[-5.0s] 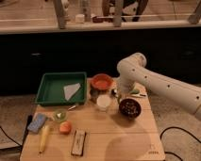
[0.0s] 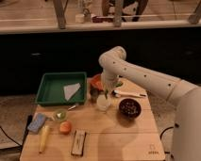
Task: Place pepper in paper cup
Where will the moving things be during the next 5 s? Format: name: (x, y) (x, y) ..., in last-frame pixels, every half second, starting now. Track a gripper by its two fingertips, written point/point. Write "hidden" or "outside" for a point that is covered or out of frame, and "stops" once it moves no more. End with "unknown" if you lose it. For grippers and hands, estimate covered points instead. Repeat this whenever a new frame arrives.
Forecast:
green pepper: (106, 93) (106, 93) (106, 93) (106, 92) (106, 92) (105, 91) (105, 91) (104, 93) (100, 97) (99, 100) (99, 101)
robot's right gripper: (108, 93)/(106, 92) (107, 92)/(105, 91) (107, 91)/(105, 90) (106, 91)/(104, 90) (106, 91)/(105, 90) (106, 90)/(104, 89) (106, 91)/(104, 90) (105, 93)/(103, 92) (101, 97)/(99, 96) (99, 100)/(97, 99) (99, 102)/(97, 101)

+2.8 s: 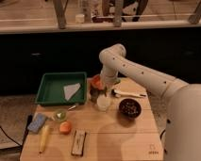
green pepper: (105, 91) (104, 92) (101, 96) (99, 99) (99, 101) (99, 102) (100, 102) (100, 103) stops
robot's right gripper: (106, 91)/(104, 89) (106, 92)/(104, 91) (103, 95)/(101, 94) (99, 99)/(97, 98) (99, 102)/(97, 101) (99, 103)/(97, 102) (103, 105)/(95, 100) (109, 107)/(90, 97) stops

